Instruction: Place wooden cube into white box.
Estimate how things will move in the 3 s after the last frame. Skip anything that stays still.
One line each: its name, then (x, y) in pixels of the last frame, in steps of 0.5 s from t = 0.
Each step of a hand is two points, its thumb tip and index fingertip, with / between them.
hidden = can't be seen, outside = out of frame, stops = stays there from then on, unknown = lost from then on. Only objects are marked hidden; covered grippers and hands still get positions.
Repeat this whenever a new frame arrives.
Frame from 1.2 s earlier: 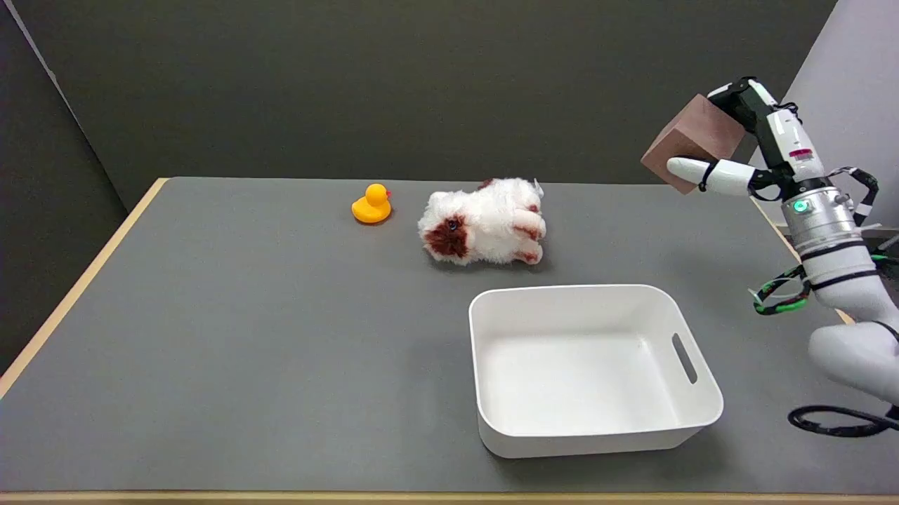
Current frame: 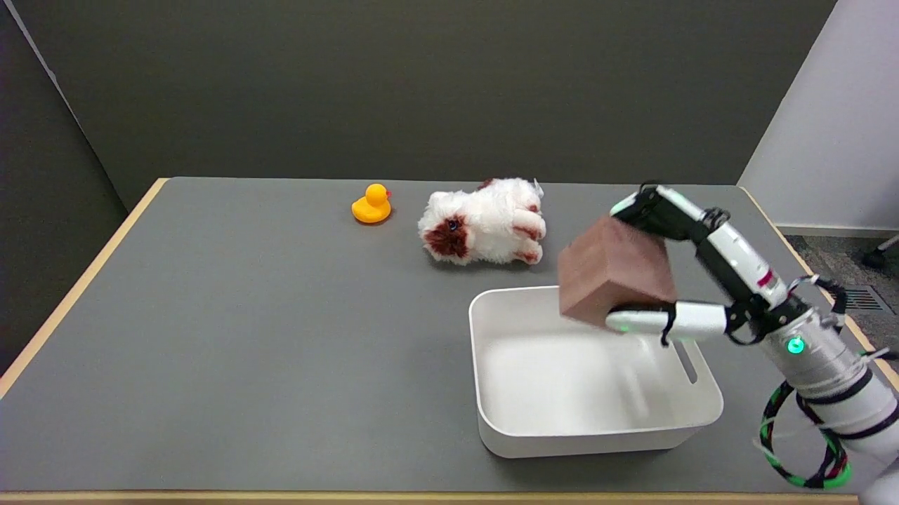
brown wooden cube: (615, 275) (594, 335) (584, 350) (582, 343) (590, 351) (599, 360) (604, 365)
robot hand: (608, 321)/(612, 212) (589, 381)/(586, 274) (576, 392)/(575, 292) (574, 379)/(571, 288) (583, 375)/(573, 285) (593, 370)/(575, 282) (598, 368)/(576, 281)

